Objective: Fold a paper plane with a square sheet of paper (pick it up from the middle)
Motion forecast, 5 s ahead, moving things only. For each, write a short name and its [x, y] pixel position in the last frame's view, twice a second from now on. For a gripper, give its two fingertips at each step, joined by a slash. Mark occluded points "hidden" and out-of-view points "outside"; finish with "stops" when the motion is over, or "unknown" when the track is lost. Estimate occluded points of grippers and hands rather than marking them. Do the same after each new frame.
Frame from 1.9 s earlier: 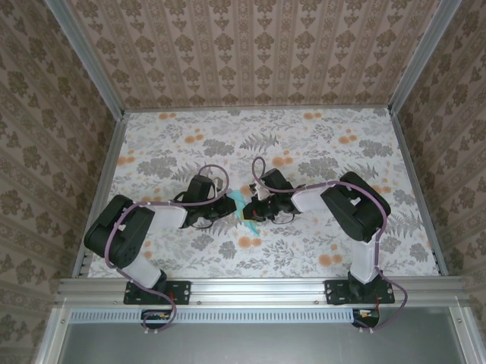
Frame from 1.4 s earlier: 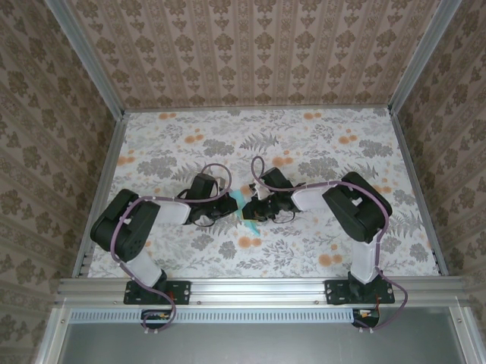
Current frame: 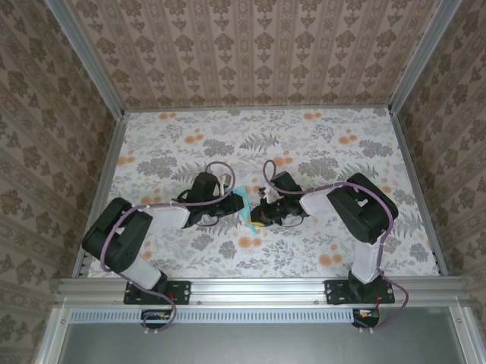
robot's right gripper: [249, 222]/[249, 222] [249, 222]/[249, 222] [252, 225]/[253, 225] [254, 227]/[256, 228] [248, 223]/[248, 223] [252, 227]/[252, 227] [258, 232]/[258, 233] [258, 226]/[258, 226] stops

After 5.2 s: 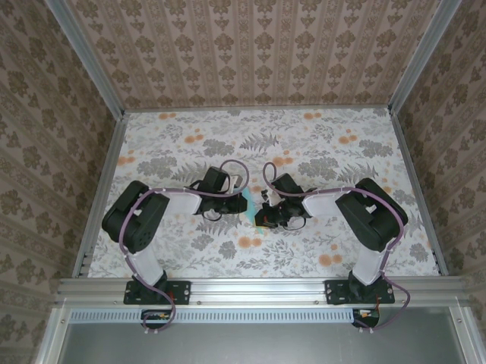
turquoise folded paper plane: [247, 206] [247, 206] [247, 207] [249, 209] [249, 210] [249, 210] [252, 211] [261, 207] [263, 208] [261, 210] [260, 211]
robot's left gripper: [245, 207]/[246, 206] [237, 200]/[238, 200] [225, 192]/[227, 191] [206, 184]/[215, 182] [235, 202]/[253, 200] [243, 208]/[255, 207] [244, 204]/[244, 204] [253, 201]/[253, 201] [253, 209]/[253, 209] [252, 210]/[252, 210] [249, 213]/[249, 213]
robot's right gripper: [256, 227]/[256, 227] [257, 227]/[257, 227] [257, 228]/[257, 228] [256, 219]/[262, 221] [280, 205]/[296, 209] [288, 207]/[305, 212] [288, 207]/[305, 212] [281, 203]/[293, 206] [266, 212]/[274, 213] [261, 212]/[270, 213] [258, 220]/[269, 221]

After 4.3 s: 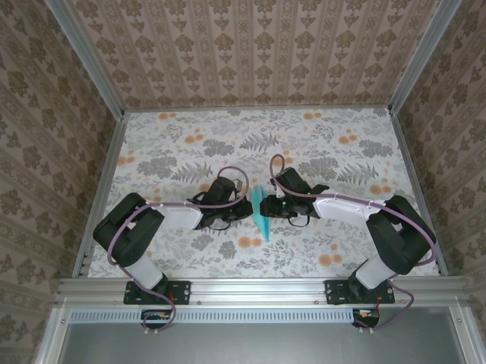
turquoise folded paper plane: [261, 210] [260, 210] [259, 211] [259, 212] [265, 211] [272, 211] [272, 207] [264, 184] [259, 173] stops
robot's left gripper: [252, 210]/[252, 210] [250, 212]/[250, 212] [249, 213]/[249, 213] [249, 213]/[249, 213] [237, 210]/[246, 206] [206, 208]/[227, 201] [194, 212]/[218, 203] [185, 213]/[210, 203] [184, 213]/[209, 204] [179, 198]/[204, 189] [143, 174]/[170, 164]
robot's right gripper: [262, 211]/[270, 212] [260, 217]/[271, 218] [256, 224]/[267, 224] [254, 224]/[264, 224] [269, 221]/[269, 220] [277, 217]/[278, 217] [277, 218]/[278, 218] [266, 181]/[267, 181] [262, 184]/[263, 183] [256, 176]/[268, 176] [305, 148]/[335, 152]

